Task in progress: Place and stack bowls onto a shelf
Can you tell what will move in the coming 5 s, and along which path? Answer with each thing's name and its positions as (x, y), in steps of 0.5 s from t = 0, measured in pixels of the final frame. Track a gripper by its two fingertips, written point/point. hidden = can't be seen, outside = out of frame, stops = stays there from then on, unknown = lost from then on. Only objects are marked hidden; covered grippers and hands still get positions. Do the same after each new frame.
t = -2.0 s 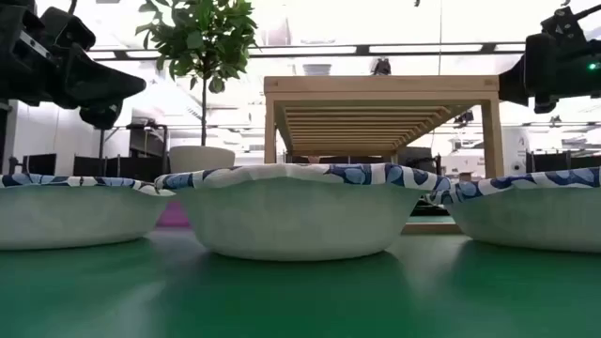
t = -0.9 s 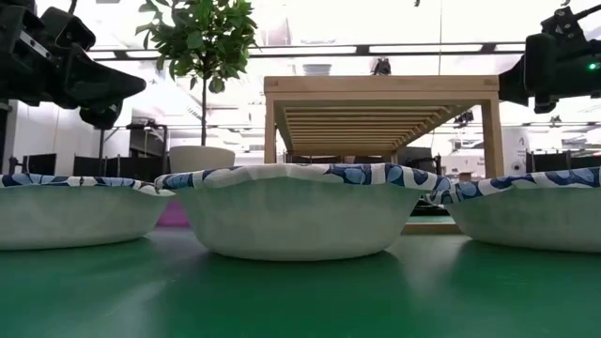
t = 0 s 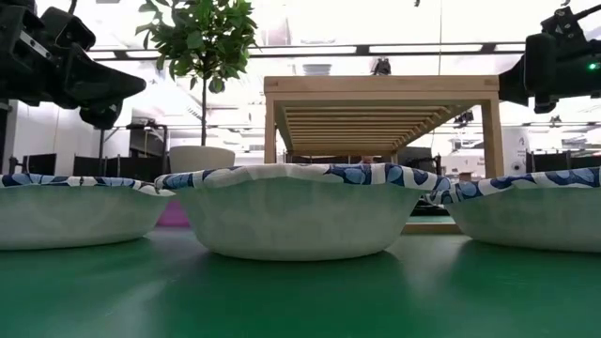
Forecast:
white paper bowl with blue rim: (58, 212) (58, 212) (58, 212) (58, 212) (58, 212) (58, 212) (58, 212) (58, 212) (58, 212) (60, 214) (56, 197)
robot's left gripper: (143, 85)/(143, 85) (143, 85)/(143, 85) (142, 25)/(142, 25) outside outside (153, 45)/(153, 45) (101, 121)/(101, 121) (69, 139)/(48, 129) (62, 177)/(38, 176) (63, 195)/(51, 194) (50, 197)/(49, 197)
robot's right gripper: (476, 87)/(476, 87) (476, 87)/(476, 87) (475, 87)/(475, 87) (475, 72)/(475, 73) (482, 18)/(482, 18) (475, 65)/(475, 65) (480, 11)/(480, 11) (479, 19)/(479, 19) stops

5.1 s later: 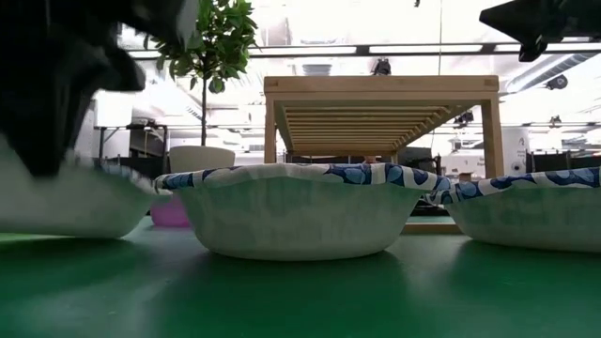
white paper bowl with blue rim: (54, 192) (178, 39) (239, 49) (300, 58) hidden hidden hidden hidden hidden hidden hidden
robot's left gripper: (50, 172)/(50, 172) outside outside (304, 17)/(304, 17) (337, 31)/(337, 31) (344, 80)/(344, 81) (337, 78)/(340, 79) (281, 57)/(279, 48) (218, 77)/(213, 70) (188, 163)/(184, 167) (188, 188)/(186, 193)

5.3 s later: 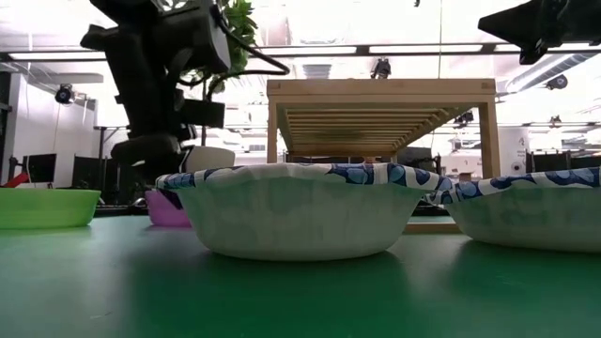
pink plastic bowl: (188, 207) (195, 157) (301, 12) (334, 54) (349, 74) stops
robot's left gripper: (185, 203)/(183, 207) (193, 146)/(193, 146) outside (348, 51)/(348, 51) (352, 69)/(352, 69) (357, 62)/(357, 61) (308, 30)/(306, 26) (286, 6)/(284, 1) outside outside (217, 7)/(214, 2)
robot's right gripper: (478, 27)/(478, 27) (478, 27)/(478, 27) (478, 27)/(478, 27) (478, 27)/(478, 27) (478, 27)/(478, 28) (478, 27)/(478, 27) outside outside outside (568, 41)/(567, 41) outside

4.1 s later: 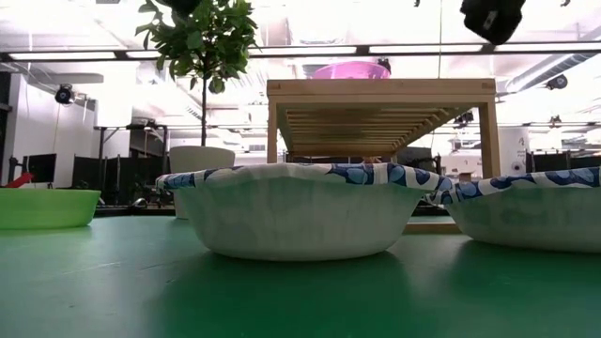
yellow plastic bowl: hidden hidden hidden hidden hidden hidden hidden (505, 25) (469, 28) (408, 31) (369, 42)
robot's left gripper: outside outside (217, 9)/(213, 4) (219, 20)/(216, 16) (218, 24)/(215, 20) stops
robot's right gripper: (470, 1)/(470, 2) outside outside outside outside outside outside outside outside outside (374, 36)/(374, 36)

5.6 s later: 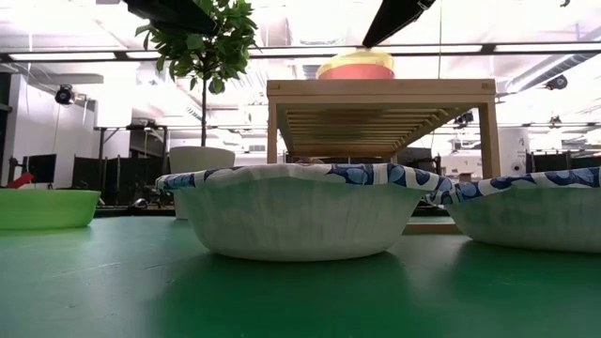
green plastic bowl: (40, 208) (40, 208) (40, 208) (40, 208) (40, 208) (60, 189) (157, 93) (262, 23) (338, 19) (346, 47) (351, 59)
robot's left gripper: (217, 29)/(214, 26) (204, 52)/(202, 46) (137, 115)/(139, 106) (55, 169)/(58, 169) (54, 187)/(60, 191) (56, 201)/(57, 202) (113, 127)/(113, 127) outside outside (343, 26)/(343, 26) (338, 28)/(339, 27)
robot's right gripper: (371, 40)/(372, 41) (391, 14)/(390, 17) outside outside outside (428, 0)/(425, 4) (430, 6)/(427, 9) (430, 6)/(427, 9) (431, 8)/(428, 11) stops

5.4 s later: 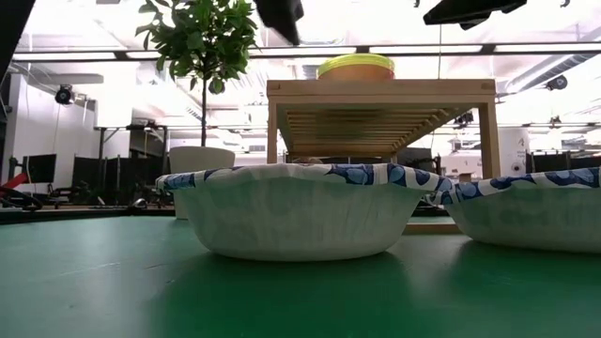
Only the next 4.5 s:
white paper bowl with blue rim: (547, 210) (547, 210) (547, 210) (547, 210) (547, 210) (547, 210) (557, 205) (495, 160) (414, 105) (332, 50)
robot's left gripper: (296, 40)/(294, 36) (255, 26)/(251, 19) (204, 4)/outside (187, 16)/(182, 10) (184, 11)/(179, 5) (184, 17)/(179, 12) (184, 18)/(180, 13) (186, 15)/(181, 10) (194, 7)/(189, 1) (195, 1)/outside
robot's right gripper: (434, 9)/(430, 12) (435, 5)/(431, 10) outside (569, 93)/(574, 100) (596, 168)/outside (563, 193)/(574, 194) (585, 182)/(585, 182) outside outside (365, 41)/(365, 41)

